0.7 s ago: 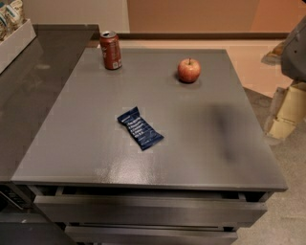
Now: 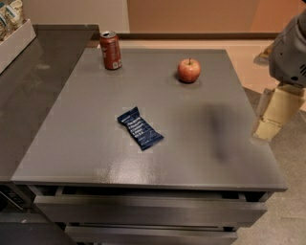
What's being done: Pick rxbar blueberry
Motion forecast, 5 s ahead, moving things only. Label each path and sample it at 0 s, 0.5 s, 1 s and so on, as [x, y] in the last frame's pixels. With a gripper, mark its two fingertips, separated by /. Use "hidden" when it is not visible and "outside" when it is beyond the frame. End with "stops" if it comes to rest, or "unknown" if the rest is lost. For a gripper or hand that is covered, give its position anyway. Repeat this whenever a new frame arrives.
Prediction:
robot gripper: [258, 140]/[257, 61] [222, 138]/[232, 64] [185, 136]/[207, 67] [158, 137]/[181, 75] [141, 141]/[164, 85] [127, 144]/[153, 91] [119, 146]/[147, 96] [117, 146]/[144, 101] [125, 141]/[141, 113] [131, 136]/[138, 122] [132, 133]/[138, 119]

